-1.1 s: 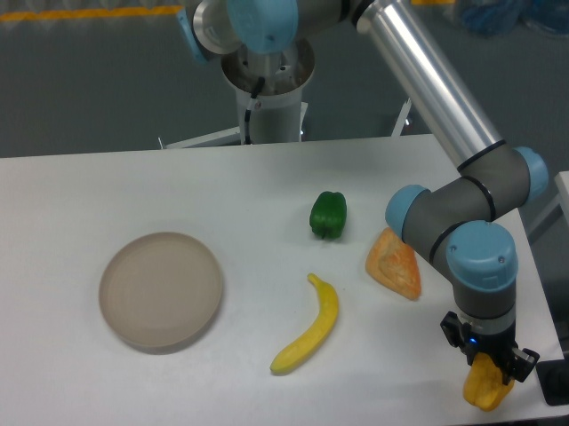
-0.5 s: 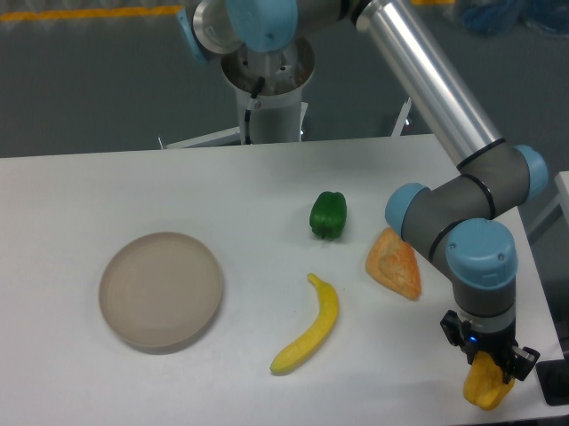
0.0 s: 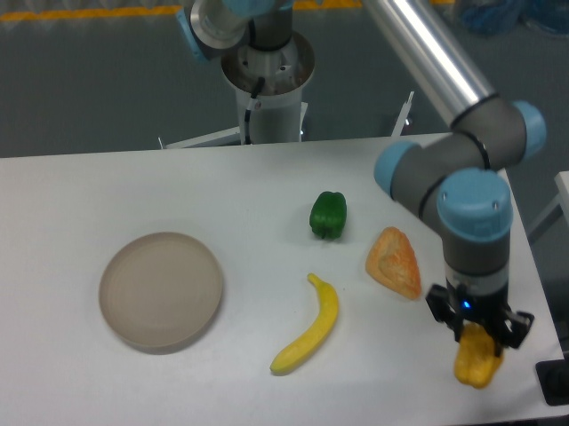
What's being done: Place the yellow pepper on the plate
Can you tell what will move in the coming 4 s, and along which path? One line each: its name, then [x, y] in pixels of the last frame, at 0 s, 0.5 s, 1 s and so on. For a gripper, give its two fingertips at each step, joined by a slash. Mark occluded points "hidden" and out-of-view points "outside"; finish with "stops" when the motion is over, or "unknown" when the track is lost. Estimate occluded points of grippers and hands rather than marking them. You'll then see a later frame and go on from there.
yellow pepper: [477, 357] [366, 312] [258, 292] [179, 280] [169, 287] stops
gripper: [497, 353]/[472, 344] [400, 305]/[375, 299] [244, 267]/[222, 263] [187, 273]/[167, 269] [179, 280]/[160, 277] [190, 279]/[145, 270] [203, 273]/[155, 265] [304, 263]/[255, 255] [393, 253]/[344, 237]

